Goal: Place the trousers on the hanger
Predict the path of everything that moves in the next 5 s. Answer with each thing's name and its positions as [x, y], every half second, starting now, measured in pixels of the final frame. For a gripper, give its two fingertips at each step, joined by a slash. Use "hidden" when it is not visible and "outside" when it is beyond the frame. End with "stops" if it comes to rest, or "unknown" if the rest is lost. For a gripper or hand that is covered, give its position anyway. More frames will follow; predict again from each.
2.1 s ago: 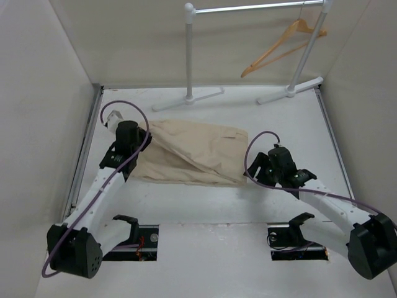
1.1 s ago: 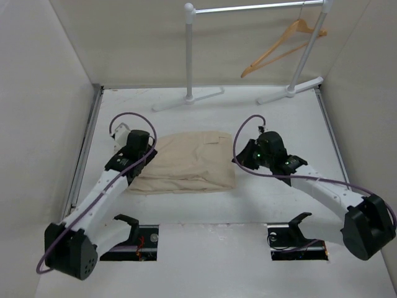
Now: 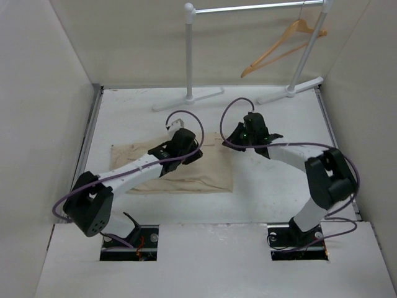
wooden hanger: [288, 43] [288, 43] [288, 43] [289, 43] [290, 43] [287, 39] [283, 36] [277, 47] [278, 45] [277, 47] [268, 74]
robot's left gripper: [196, 155]/[201, 152] [187, 179]/[193, 176] [188, 154]/[195, 151] [182, 150]/[190, 147] [182, 152]/[190, 149] [182, 153]/[189, 150] [180, 151]/[188, 148] [183, 124]/[191, 120] [194, 102]/[203, 98] [203, 93]/[212, 89] [235, 90]/[246, 88]
robot's right gripper: [223, 144]/[223, 144] [220, 144]/[225, 148] [249, 83]/[250, 84] [260, 52]/[269, 60] [256, 55]/[263, 60] [249, 59]/[251, 61] [249, 59]/[252, 61] [244, 76]/[248, 78] [244, 74]/[247, 75] [243, 83]/[246, 85] [240, 106]/[243, 107]

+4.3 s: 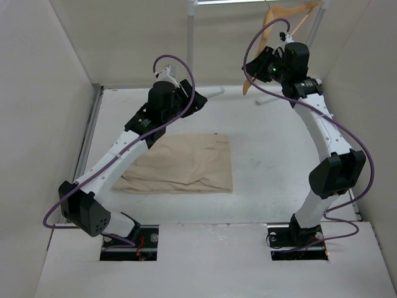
beige folded trousers: [177, 165] [177, 165] [177, 165] [177, 165] [177, 165] [177, 165] [177, 165] [180, 165] [192, 164] [198, 165] [201, 160]
wooden hanger: [277, 37] [277, 63] [262, 90] [263, 113] [252, 141] [235, 158] [229, 163] [224, 163] [208, 162] [188, 162] [197, 154]
robot's left gripper: [197, 103]/[206, 99] [223, 86]/[233, 83] [246, 99]/[257, 98] [254, 109]/[258, 109] [243, 138]/[246, 137] [229, 154]/[232, 153] [226, 157]/[228, 156] [223, 159]/[225, 158] [205, 158]/[207, 157] [187, 159]/[189, 158] [196, 148]/[199, 148]
robot's right gripper: [243, 67]/[246, 69] [246, 94]/[249, 95] [238, 124]/[240, 124] [239, 144]/[242, 144] [255, 158]/[257, 158] [240, 154]/[242, 155] [226, 159]/[232, 162] [226, 164]/[226, 165] [240, 147]/[240, 147] [249, 155]/[250, 155] [248, 156]/[253, 160]

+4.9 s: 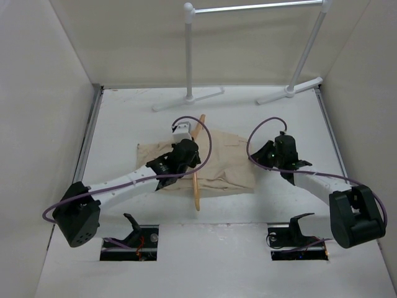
beige folded trousers: [200, 163] [207, 145] [231, 138] [227, 139] [231, 120] [254, 102] [268, 82] [266, 84] [268, 85] [269, 77] [268, 71]
wooden hanger: [196, 159] [205, 130] [226, 113] [226, 115] [228, 102] [256, 72] [274, 45] [275, 49] [277, 49] [277, 44] [275, 41]
robot's left gripper: [195, 152]/[198, 151] [206, 117]/[210, 117] [229, 99]/[232, 99] [230, 101]/[233, 101] [208, 89]/[221, 88] [176, 96]/[193, 92] [161, 131]/[184, 124] [158, 136]/[180, 128] [156, 142]/[177, 132] [153, 142]/[174, 132] [164, 145]/[186, 137]
robot's right gripper: [249, 157]/[251, 159] [257, 136]/[266, 141] [223, 135]/[231, 132] [201, 136]/[208, 135] [211, 128]/[214, 128] [231, 97]/[233, 100] [250, 57]/[252, 60] [251, 60]/[252, 64] [255, 53]/[260, 64] [262, 58]/[269, 70] [282, 103]/[291, 116]

